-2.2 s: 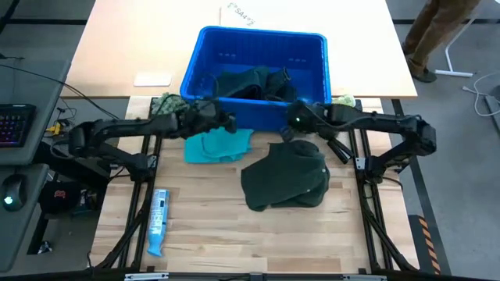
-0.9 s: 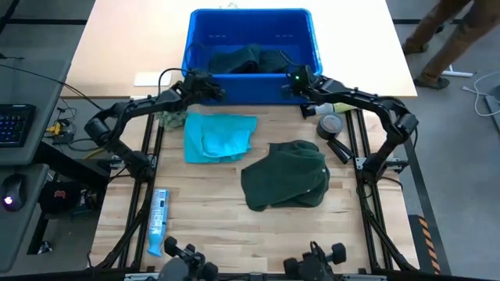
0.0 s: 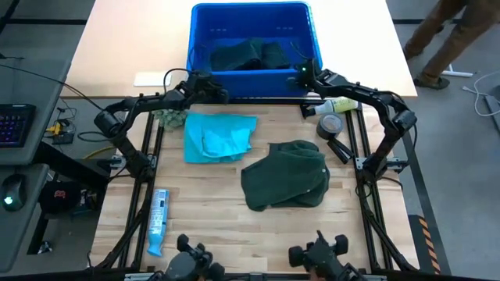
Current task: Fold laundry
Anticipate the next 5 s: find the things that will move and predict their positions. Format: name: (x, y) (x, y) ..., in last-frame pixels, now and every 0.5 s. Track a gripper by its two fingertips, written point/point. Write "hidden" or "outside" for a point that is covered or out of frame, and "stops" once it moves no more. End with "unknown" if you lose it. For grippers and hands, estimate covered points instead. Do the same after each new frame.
dark green button-up shirt: (287, 177) (287, 177) (287, 177) (287, 177) (287, 177) (286, 178) (274, 185) (256, 195) (250, 200) (248, 202) (252, 202)
robot's left gripper: (224, 88)/(224, 88) (229, 113)/(229, 113) (243, 168)/(243, 169) (260, 159)/(263, 165) (258, 159)/(262, 166) (258, 176)/(258, 177) (227, 185)/(227, 185) (190, 238)/(190, 238) (187, 245)/(187, 245) (185, 242)/(185, 242) (202, 221)/(202, 221)
robot's right gripper: (299, 81)/(299, 81) (291, 109)/(291, 109) (310, 139)/(310, 139) (311, 152)/(311, 152) (311, 153)/(311, 153) (311, 152)/(311, 152) (318, 153)/(318, 153) (316, 164)/(316, 164) (314, 177)/(314, 177) (301, 208)/(303, 205) (281, 202)/(281, 202)

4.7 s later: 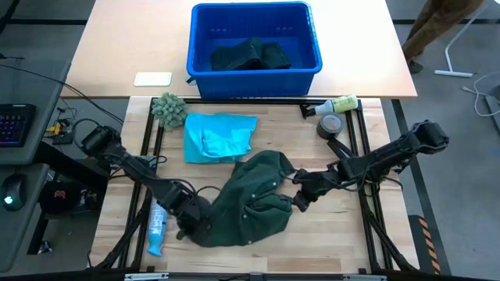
dark green button-up shirt: (247, 203) (255, 201) (260, 201) (244, 213) (241, 215) (241, 215) (241, 215) (241, 215) (242, 215) (244, 215) (267, 213)
robot's left gripper: (194, 233)/(194, 233) (209, 221)/(209, 221) (178, 240)/(178, 240) (173, 252)/(173, 252) (208, 218)/(208, 218) (199, 228)/(203, 236) (203, 179)/(212, 186) (218, 172)/(218, 172) (217, 180)/(217, 180) (209, 183)/(209, 183) (191, 177)/(191, 177)
robot's right gripper: (292, 204)/(292, 203) (274, 207)/(274, 207) (317, 207)/(317, 207) (317, 196)/(317, 196) (314, 189)/(314, 189) (314, 189)/(314, 189) (314, 188)/(314, 188) (297, 187)/(297, 187) (273, 200)/(273, 200) (285, 212)/(285, 212) (310, 191)/(310, 191)

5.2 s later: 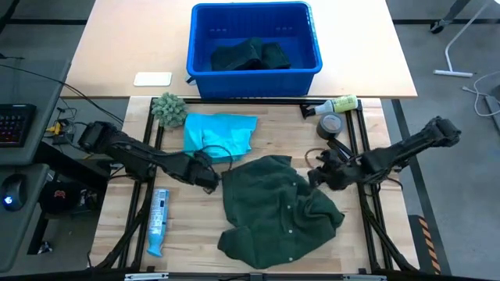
dark green button-up shirt: (276, 212) (276, 212) (275, 212) (259, 190) (257, 188) (257, 188) (257, 188) (257, 188) (257, 180) (257, 172) (257, 167)
robot's left gripper: (203, 172)/(203, 172) (251, 198)/(251, 198) (263, 204)/(263, 204) (239, 183)/(239, 183) (228, 178)/(228, 178) (204, 216)/(204, 217) (207, 211)/(214, 218) (215, 217)/(222, 224) (228, 210)/(228, 210) (236, 141)/(236, 141) (229, 126)/(229, 126)
robot's right gripper: (308, 175)/(308, 175) (313, 218)/(313, 218) (312, 234)/(312, 234) (288, 191)/(288, 191) (298, 180)/(298, 180) (302, 183)/(302, 183) (300, 184)/(300, 184) (300, 183)/(300, 183) (309, 204)/(309, 204) (309, 212)/(309, 212) (307, 212)/(307, 212)

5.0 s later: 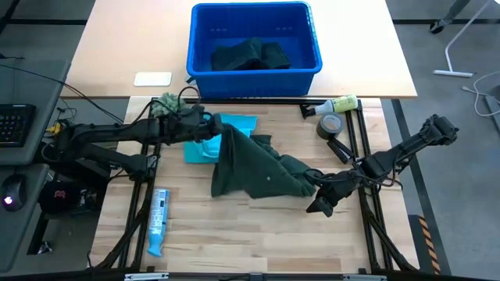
dark green button-up shirt: (257, 167) (259, 171) (259, 171) (260, 175) (261, 179) (262, 183) (262, 183) (261, 193) (261, 202) (262, 201) (262, 195)
robot's left gripper: (229, 126)/(229, 126) (224, 153)/(224, 153) (222, 150)/(222, 150) (222, 150)/(222, 150) (222, 151)/(222, 151) (219, 151)/(219, 151) (220, 179)/(220, 179) (231, 244)/(231, 244) (231, 265)/(231, 265) (233, 267)/(233, 267) (226, 278)/(226, 278)
robot's right gripper: (307, 212)/(307, 212) (300, 207)/(300, 207) (272, 208)/(272, 208) (262, 189)/(262, 189) (262, 189)/(262, 189) (282, 213)/(282, 213) (292, 224)/(292, 224) (302, 213)/(302, 213) (283, 200)/(283, 200) (273, 183)/(273, 183) (276, 165)/(276, 165)

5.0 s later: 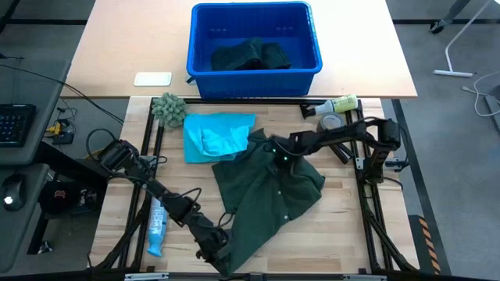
dark green button-up shirt: (262, 195) (262, 197) (263, 198) (262, 197) (262, 198) (262, 200) (262, 201) (257, 205) (250, 210) stops
robot's left gripper: (226, 278)/(226, 278) (227, 278)/(228, 279) (215, 275)/(221, 278) (196, 271)/(205, 276) (208, 243)/(217, 247) (209, 171)/(216, 173) (236, 176)/(236, 176) (226, 193)/(226, 193) (202, 195)/(202, 195) (209, 187)/(209, 187) (244, 173)/(244, 173)
robot's right gripper: (276, 165)/(276, 165) (280, 172)/(280, 172) (283, 172)/(283, 172) (285, 172)/(285, 172) (287, 173)/(287, 173) (287, 181)/(287, 181) (287, 174)/(287, 174) (309, 174)/(309, 174) (310, 182)/(310, 182) (283, 156)/(283, 156) (279, 170)/(281, 167)

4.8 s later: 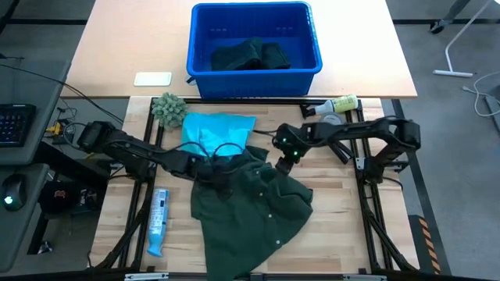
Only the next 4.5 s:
robot's left gripper: (229, 184)/(229, 184) (257, 179)/(257, 179) (256, 193)/(256, 193) (252, 210)/(252, 210) (247, 212)/(247, 212) (248, 184)/(248, 184) (241, 206)/(241, 206) (240, 216)/(240, 216) (245, 200)/(245, 200) (247, 190)/(247, 190)
robot's right gripper: (278, 169)/(280, 166) (279, 171)/(281, 169) (275, 179)/(277, 177) (287, 166)/(287, 166) (292, 167)/(292, 167) (275, 181)/(278, 177) (274, 181)/(278, 176) (278, 184)/(278, 183) (295, 159)/(295, 159) (281, 199)/(281, 199)

